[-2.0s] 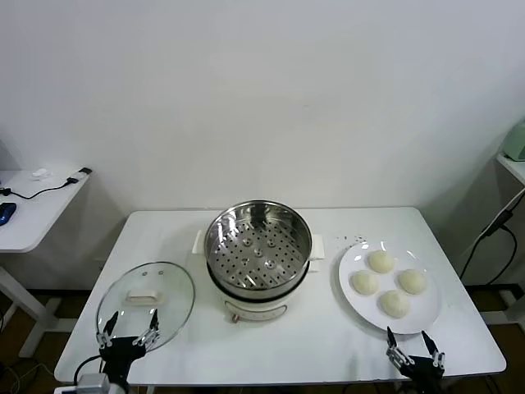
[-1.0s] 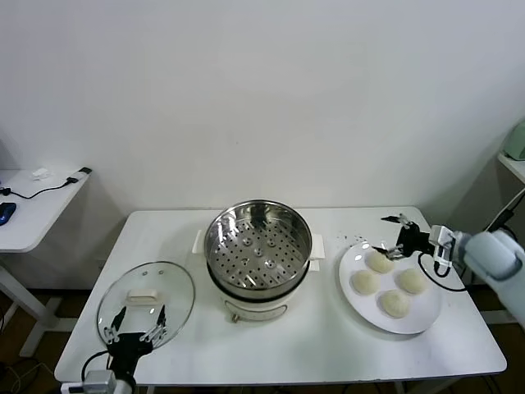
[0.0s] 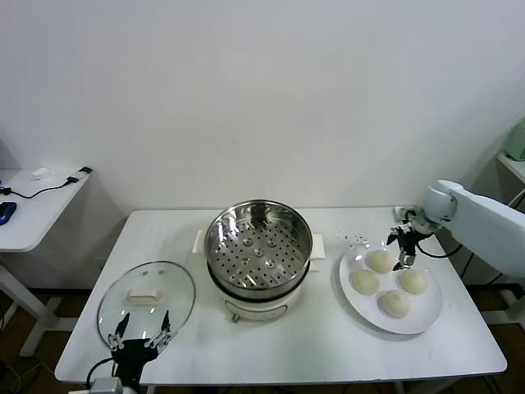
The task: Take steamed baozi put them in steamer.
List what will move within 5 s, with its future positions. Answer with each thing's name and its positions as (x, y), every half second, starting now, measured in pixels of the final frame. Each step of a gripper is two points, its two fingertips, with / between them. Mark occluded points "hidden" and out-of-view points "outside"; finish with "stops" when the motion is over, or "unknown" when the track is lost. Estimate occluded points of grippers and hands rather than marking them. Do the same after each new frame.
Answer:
white baozi: (381, 261) (380, 261) (377, 252) (345, 226) (289, 212) (268, 226) (262, 227) stops
robot's left gripper: (129, 314)/(168, 311) (131, 316)/(169, 314) (130, 314)/(169, 311) (133, 311)/(172, 309) (141, 312)/(180, 311) (143, 313)/(181, 312) (143, 312)/(181, 311) (145, 311)/(183, 310) (148, 311)/(186, 311) (144, 313)/(183, 312) (143, 315)/(181, 314)
robot's right gripper: (389, 249)/(394, 275) (383, 251)/(387, 276) (378, 248)/(382, 268) (328, 190)/(342, 211) (262, 225)/(287, 234) (254, 222)/(278, 228) (246, 224)/(273, 231) (258, 206)/(287, 216) (353, 202)/(376, 226) (376, 250)/(386, 279) (373, 266)/(378, 294)

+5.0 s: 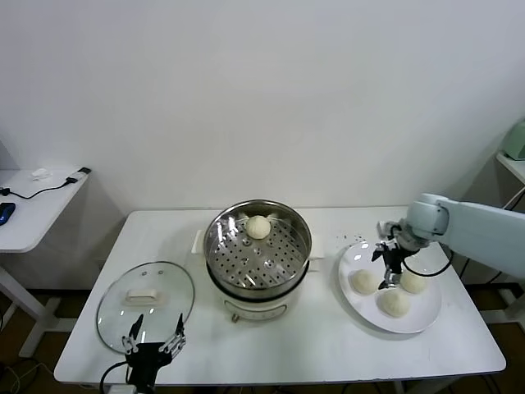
white baozi: (365, 282) (365, 282) (362, 258) (339, 229) (297, 237) (255, 245) (230, 250) stops
robot's left gripper: (143, 315)/(181, 314) (141, 314)/(179, 313) (145, 311)/(184, 310) (152, 308)/(191, 308) (152, 309)/(190, 309) (150, 310)/(189, 310) (151, 309)/(189, 309) (153, 306)/(192, 306) (150, 303)/(188, 303) stops
robot's right gripper: (373, 266)/(378, 294) (368, 274)/(371, 297) (371, 249)/(374, 267) (309, 195)/(311, 216) (247, 223)/(248, 243) (234, 239)/(234, 259) (231, 234)/(232, 263) (294, 200)/(301, 229) (377, 252)/(386, 282) (392, 283)/(399, 313) (396, 290)/(403, 320)

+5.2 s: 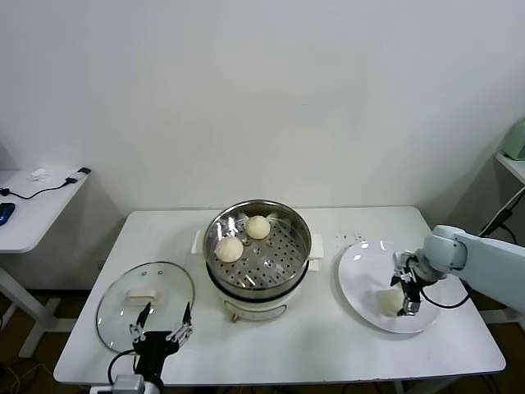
white baozi: (393, 302) (366, 262) (338, 222) (293, 234) (264, 264) (255, 279) stops
robot's left gripper: (150, 303)/(188, 303) (151, 302)/(189, 301) (154, 301)/(192, 300) (148, 301)/(187, 300) (147, 302)/(186, 301) (145, 302)/(184, 301) (145, 301)/(184, 299) (141, 299)/(180, 297) (138, 304)/(177, 302) stops
robot's right gripper: (393, 289)/(400, 319) (395, 287)/(400, 310) (347, 213)/(359, 234) (268, 236)/(292, 249) (249, 276)/(274, 281) (238, 283)/(270, 286) (268, 215)/(301, 227) (378, 204)/(398, 230) (412, 251)/(424, 279) (415, 267)/(423, 295) (412, 271)/(418, 295)

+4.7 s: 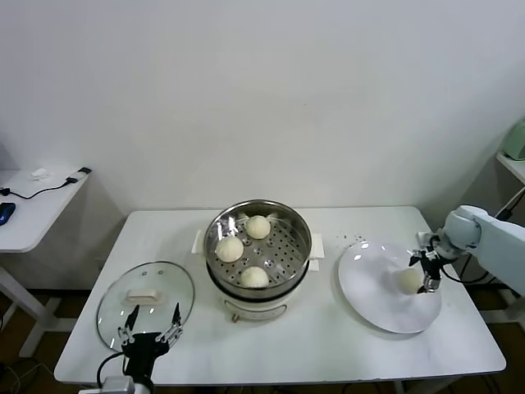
white baozi: (410, 281) (412, 277) (377, 225) (292, 214) (284, 238) (284, 243) (284, 248) stops
robot's left gripper: (139, 306)/(178, 303) (140, 304)/(179, 302) (148, 303)/(186, 302) (149, 301)/(188, 299) (150, 300)/(188, 298) (150, 300)/(188, 298) (151, 300)/(190, 299) (150, 298)/(189, 297) (138, 291)/(178, 290) (132, 292)/(171, 293) (105, 286)/(144, 294)
robot's right gripper: (413, 269)/(421, 297) (413, 268)/(419, 291) (364, 211)/(370, 235) (291, 210)/(297, 236) (285, 231)/(291, 256) (284, 241)/(290, 265) (280, 235)/(287, 264) (269, 181)/(265, 210) (344, 140)/(320, 160) (405, 199)/(374, 207) (418, 286)/(385, 286)

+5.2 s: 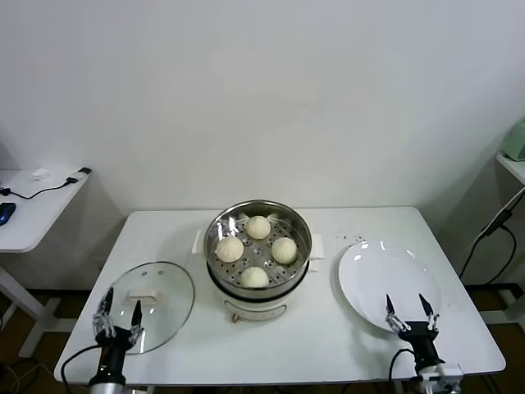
glass lid with white handle: (146, 307) (146, 307) (146, 306) (140, 301) (129, 293) (118, 285) (139, 238) (211, 236) (258, 240) (263, 243) (258, 245)
robot's left gripper: (110, 288)/(139, 299) (125, 293)/(139, 307) (129, 279)/(139, 294) (133, 279)/(139, 289) (134, 285)/(135, 286) (108, 266)/(109, 268) (116, 214)/(118, 216) (195, 209)/(196, 212) (248, 212)/(249, 214) (255, 216)/(256, 218) (251, 219)/(252, 220)
robot's right gripper: (417, 297)/(384, 297) (420, 309)/(386, 309) (420, 317)/(386, 317) (418, 321)/(384, 321) (417, 323)/(383, 323) (419, 323)/(385, 323) (415, 319)/(380, 320) (415, 316)/(380, 316) (419, 316)/(384, 315) stops

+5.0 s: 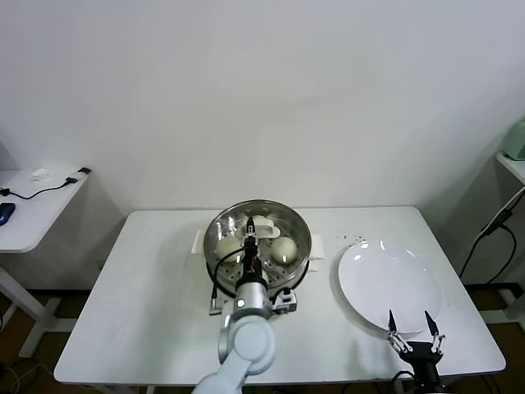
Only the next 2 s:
robot's left gripper: (251, 219)/(252, 220) (249, 219)/(250, 222) (247, 216)/(251, 231) (243, 211)/(268, 235) (159, 227)/(197, 234)
robot's right gripper: (423, 315)/(387, 313) (419, 314)/(383, 313) (412, 313)/(377, 314) (409, 308)/(374, 309) (409, 300)/(373, 300)

